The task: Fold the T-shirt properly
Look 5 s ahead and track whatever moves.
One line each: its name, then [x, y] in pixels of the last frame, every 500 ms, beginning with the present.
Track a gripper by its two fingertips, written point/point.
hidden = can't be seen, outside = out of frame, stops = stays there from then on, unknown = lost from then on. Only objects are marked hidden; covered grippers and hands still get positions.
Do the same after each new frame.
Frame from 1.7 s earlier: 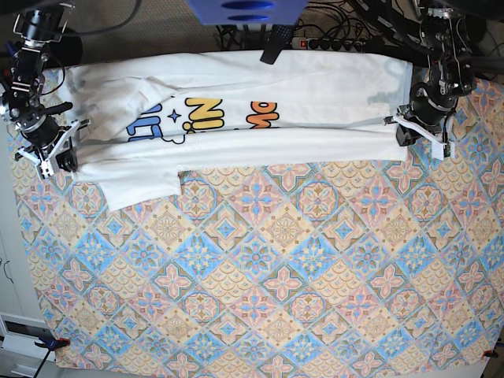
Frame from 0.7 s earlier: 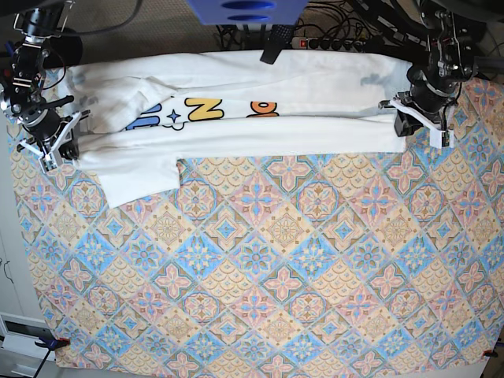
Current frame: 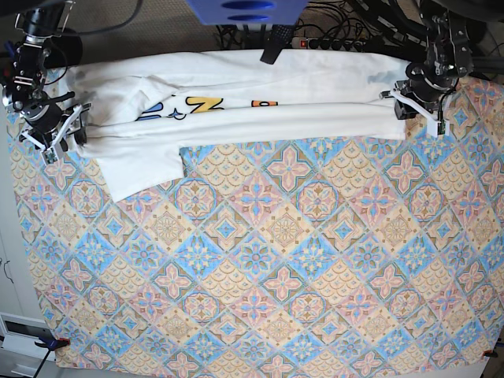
white printed T-shirt: [225, 106] [225, 106] [225, 106] [225, 106] [225, 106] [225, 106] [226, 105] [226, 105] [231, 102] [235, 99] [235, 98]
robot's left gripper: [402, 113]/[398, 114] [405, 112]/[395, 113] [404, 112]/[395, 113] [406, 112]/[394, 113] [413, 107]/[389, 110] [418, 110]/[395, 114] stops
robot's right gripper: [82, 134]/[67, 139] [83, 159]/[57, 171] [109, 181]/[85, 196] [133, 168]/[110, 178] [132, 169]/[109, 178] [126, 177]/[103, 186] [144, 173]/[125, 184] [136, 177]/[134, 178] [111, 164]/[109, 165] [108, 116]/[106, 118] [100, 93]/[98, 95]

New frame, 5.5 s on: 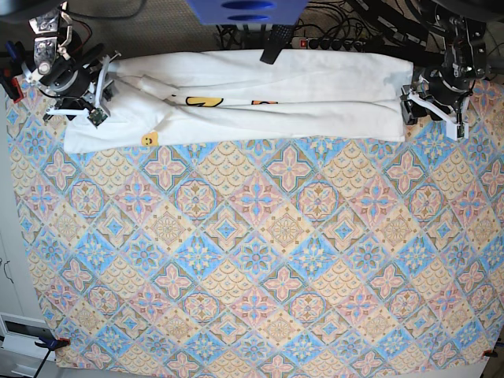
white printed T-shirt: [235, 98] [235, 98] [235, 98] [235, 98] [238, 97] [246, 100] [261, 107] [269, 112] [262, 112] [258, 111] [258, 111]
robot's left gripper: [429, 116]/[406, 119] [431, 110]/[407, 106] [422, 120]/[399, 115] [408, 108]/[385, 105] [380, 107]/[368, 106] [421, 132]/[419, 132] [444, 148]/[441, 149] [381, 135]/[378, 135] [341, 131]/[338, 130] [351, 145]/[326, 138] [403, 126]/[379, 121]
robot's right gripper: [101, 92]/[88, 102] [101, 107]/[86, 115] [110, 110]/[96, 119] stops

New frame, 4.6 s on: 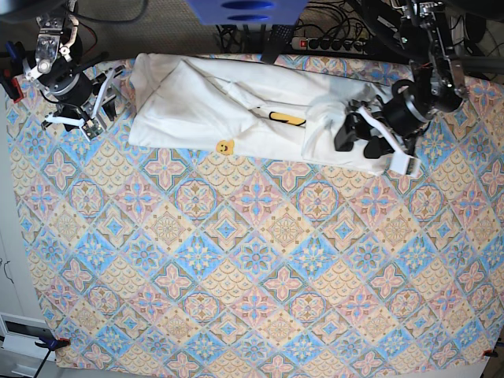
white printed T-shirt: [258, 111] [258, 111] [258, 111] [258, 111] [258, 111] [259, 111] [260, 111] [232, 119] [204, 126] [202, 127] [216, 126]
robot's left gripper: [368, 151]/[343, 144] [407, 122]/[383, 118] [422, 133]/[396, 128] [421, 133]/[396, 128] [420, 132]/[395, 127] [420, 132]/[395, 127] [421, 133]/[395, 128] [420, 133]/[395, 128] [408, 130]/[387, 126] [360, 122]/[358, 122] [327, 127]/[325, 127]
robot's right gripper: [109, 110]/[95, 119] [112, 104]/[98, 113] [117, 116]/[103, 122] [127, 95]/[112, 99] [154, 93]/[133, 98] [172, 98]/[152, 100] [168, 88]/[166, 89] [125, 122]/[123, 122] [93, 139]/[91, 138] [107, 133]/[105, 134] [140, 135]/[139, 136]

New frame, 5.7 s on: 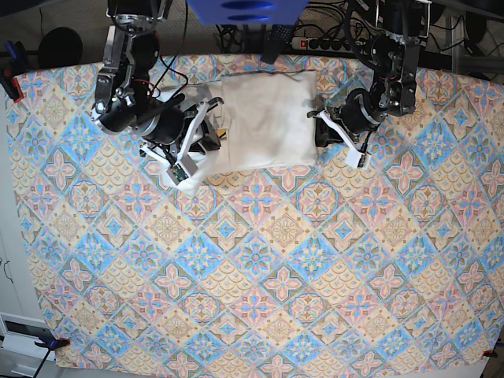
white printed T-shirt: [239, 124] [245, 126] stops
robot's left gripper: [310, 132]/[309, 132] [310, 133]/[308, 133] [310, 135]/[309, 135] [306, 138]/[305, 137] [305, 144]/[303, 144] [310, 145]/[308, 145] [310, 145]/[308, 145] [342, 136]/[341, 136] [310, 137]/[308, 136] [264, 125]/[262, 124] [327, 97]/[326, 96]
robot's right gripper: [214, 135]/[212, 136] [246, 140]/[245, 141] [263, 136]/[262, 138] [270, 127]/[269, 130] [281, 128]/[274, 148] [231, 168]/[222, 181] [256, 134]/[253, 143] [270, 168]/[265, 177] [195, 196]/[188, 203] [162, 197]/[155, 203] [165, 193]/[158, 199]

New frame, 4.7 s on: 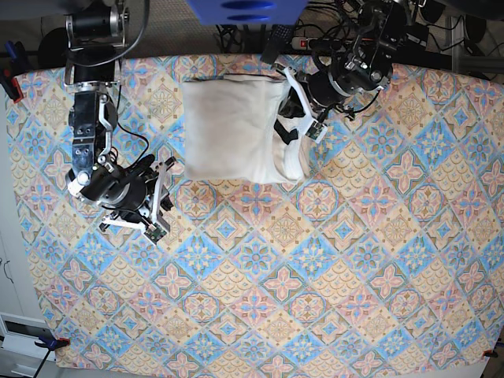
white printed T-shirt: [247, 128] [247, 128] [247, 128] [249, 128] [253, 127] [254, 126] [250, 126] [244, 125] [238, 132] [235, 143] [236, 144]
robot's left gripper: [284, 109]/[283, 108] [334, 91]/[333, 90] [309, 91]/[308, 90] [308, 87]/[307, 86] [309, 89]/[308, 88] [287, 74]/[285, 73] [294, 81]/[292, 80] [301, 109]/[300, 108] [289, 161]/[287, 160] [254, 204]/[252, 203] [355, 180]/[353, 180]
robot's right gripper: [162, 197]/[155, 203] [177, 182]/[170, 188] [246, 166]/[244, 168] [274, 163]/[273, 165] [313, 157]/[312, 159] [260, 205]/[259, 206] [229, 183]/[228, 184] [183, 159]/[182, 161] [157, 129]/[156, 131] [170, 117]/[169, 119] [253, 135]/[252, 137]

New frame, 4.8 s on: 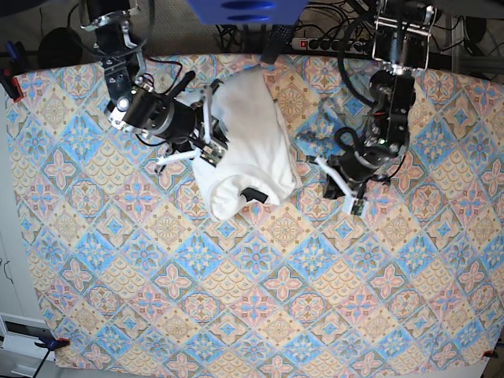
white printed T-shirt: [236, 144] [236, 144] [220, 152] [204, 159] [180, 169] [143, 182] [135, 184] stops
robot's left gripper: [320, 196]/[319, 196] [365, 156]/[363, 156] [363, 156]/[361, 156] [363, 157]/[361, 156] [363, 156]/[361, 156] [362, 156]/[361, 155] [354, 148]/[353, 148] [382, 100]/[380, 100] [387, 38]/[386, 38] outside outside
robot's right gripper: [217, 134]/[215, 136] [276, 148]/[275, 150] [272, 125]/[271, 127] [237, 144]/[236, 145] [176, 174]/[175, 175] [165, 190]/[164, 191] [123, 187]/[121, 188] [66, 95]/[65, 96] [66, 29]/[66, 29] outside outside

